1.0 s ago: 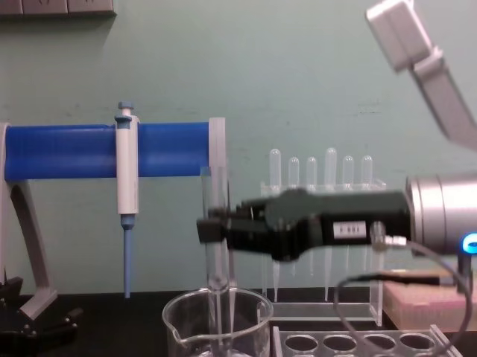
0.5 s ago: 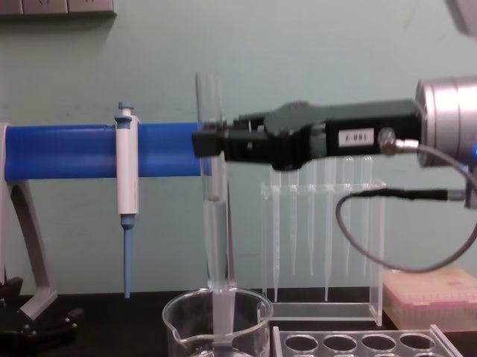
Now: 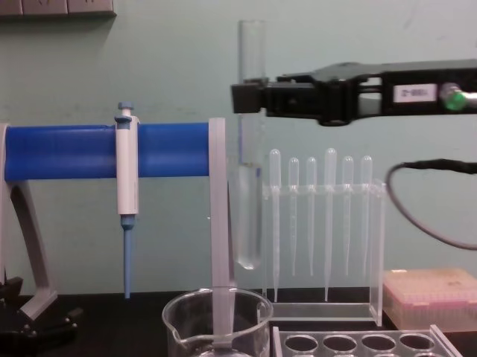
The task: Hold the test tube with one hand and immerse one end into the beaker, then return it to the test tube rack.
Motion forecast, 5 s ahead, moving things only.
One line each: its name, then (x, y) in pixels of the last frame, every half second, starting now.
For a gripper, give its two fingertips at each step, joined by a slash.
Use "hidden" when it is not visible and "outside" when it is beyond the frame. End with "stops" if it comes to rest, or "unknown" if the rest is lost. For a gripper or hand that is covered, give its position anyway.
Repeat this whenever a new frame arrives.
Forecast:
glass test tube: (250, 145) (308, 177) (345, 213) (354, 242) (356, 262) (348, 269) (346, 289) (346, 304) (348, 313) (349, 321) (338, 324)
robot's right gripper: (242, 103)/(250, 97) (299, 133)/(307, 127) (335, 172)/(343, 165) (350, 203)/(358, 195) (349, 218)/(357, 210) (339, 226)/(347, 218) (336, 247)/(344, 239) (336, 265)/(344, 257) (339, 277)/(347, 268) (338, 288)/(346, 279) (331, 293)/(348, 275)

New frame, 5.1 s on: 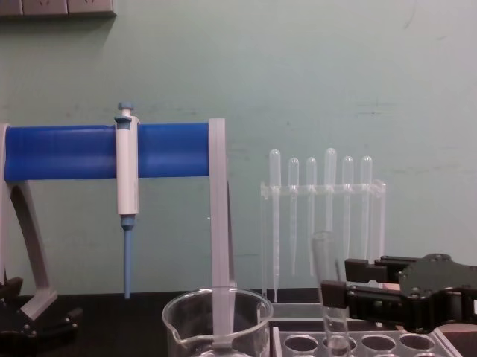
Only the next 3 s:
robot's right gripper: (329, 295)/(349, 273) (310, 242)/(348, 208) (390, 226)/(448, 205) (418, 255)/outside (411, 256)/(475, 238) stops

